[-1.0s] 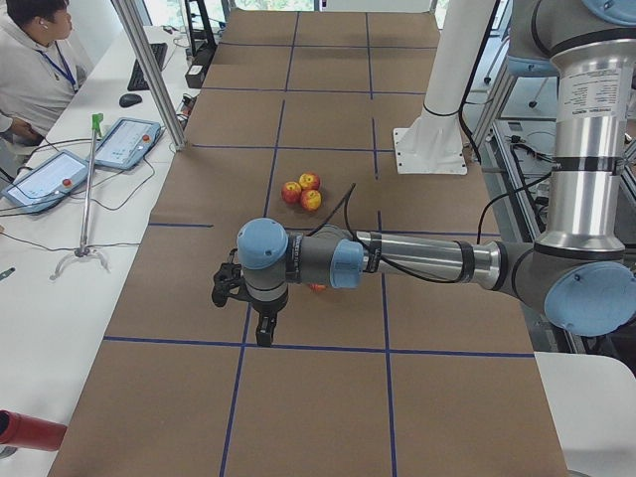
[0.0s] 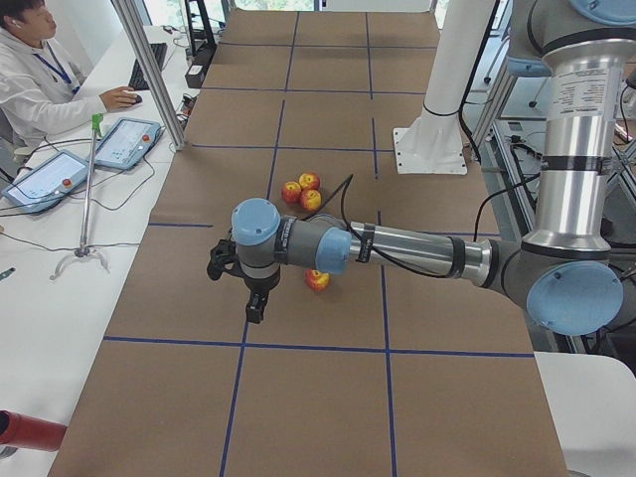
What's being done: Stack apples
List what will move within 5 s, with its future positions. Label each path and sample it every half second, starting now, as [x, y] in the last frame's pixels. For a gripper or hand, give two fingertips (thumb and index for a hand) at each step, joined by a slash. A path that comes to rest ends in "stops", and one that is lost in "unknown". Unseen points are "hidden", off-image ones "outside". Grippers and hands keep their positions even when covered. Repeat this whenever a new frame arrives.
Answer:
red-yellow apple: [317, 278] [317, 278] [317, 278] [317, 278] [317, 278] [317, 278] [311, 254] [301, 212] [300, 197] [301, 186] [302, 179]
black robot gripper: [253, 322]/[258, 308] [276, 303]/[280, 289] [299, 284]/[301, 269] [314, 289]/[315, 273] [317, 290]/[317, 274] [319, 291]/[318, 274] [314, 267]/[313, 250] [303, 224]/[303, 209] [302, 208]/[302, 194] [303, 198]/[303, 183] [303, 190]/[303, 176]
human hand on the left: outside outside [96, 36]/[99, 41] [83, 79]/[82, 85] [86, 82]/[87, 89] [89, 86]/[91, 94] stops

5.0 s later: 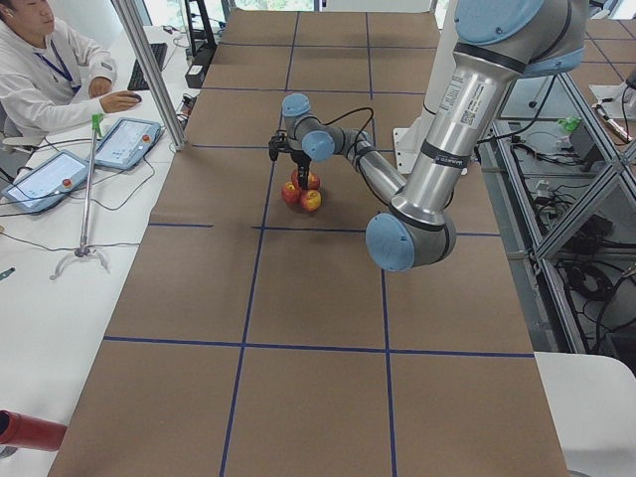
black robot gripper: [303, 190]/[303, 176] [303, 190]/[303, 176] [304, 189]/[304, 175] [302, 196]/[302, 183] [284, 253]/[289, 243] [267, 310]/[275, 304] [255, 352]/[265, 348] [257, 357]/[266, 352] [258, 362]/[266, 356] [256, 361]/[263, 355] [247, 354]/[254, 348]

